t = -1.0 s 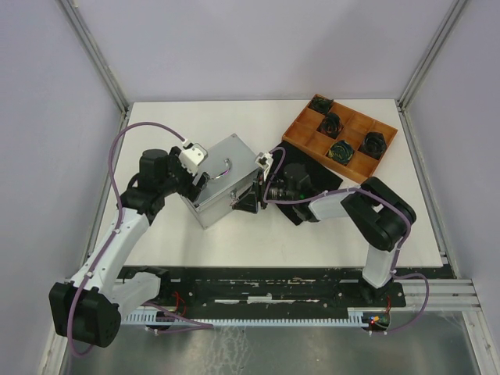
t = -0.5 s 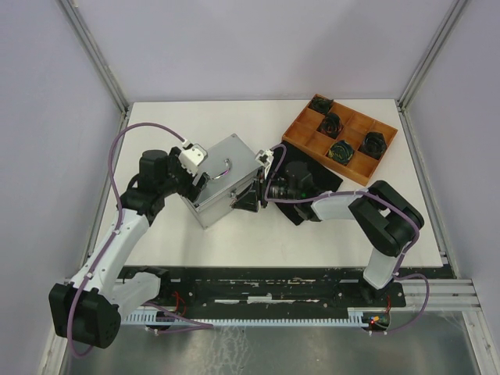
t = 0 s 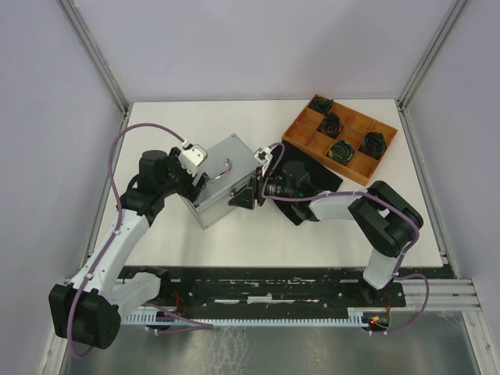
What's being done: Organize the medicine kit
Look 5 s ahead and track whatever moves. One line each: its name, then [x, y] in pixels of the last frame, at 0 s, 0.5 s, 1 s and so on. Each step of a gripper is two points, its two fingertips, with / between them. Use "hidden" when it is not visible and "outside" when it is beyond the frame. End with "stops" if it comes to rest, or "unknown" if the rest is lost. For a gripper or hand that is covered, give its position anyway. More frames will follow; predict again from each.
robot's left gripper: [188, 168]/[206, 184] [187, 168]/[206, 185] [187, 169]/[205, 185] [187, 169]/[205, 185] [186, 170]/[204, 187] [185, 171]/[204, 187] [185, 171]/[204, 188] [178, 172]/[199, 189] [176, 172]/[197, 188] [155, 163]/[182, 172] [131, 156]/[160, 156]
robot's right gripper: [229, 203]/[234, 196] [227, 201]/[232, 195] [226, 197]/[232, 191] [229, 200]/[236, 190] [246, 206]/[253, 183] [244, 200]/[245, 172] [239, 201]/[236, 174] [233, 196]/[232, 171] [234, 196]/[234, 170] [269, 187]/[280, 160] [327, 167]/[354, 156]

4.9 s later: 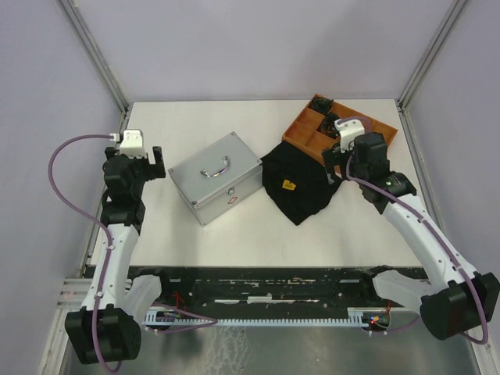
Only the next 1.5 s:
robot's left gripper: [130, 156]/[159, 155] [136, 164]/[164, 163] [135, 165]/[165, 167] [136, 170]/[166, 172]
robot's right gripper: [329, 167]/[356, 157] [341, 174]/[370, 165] [357, 172]/[389, 166] [361, 177]/[395, 170]

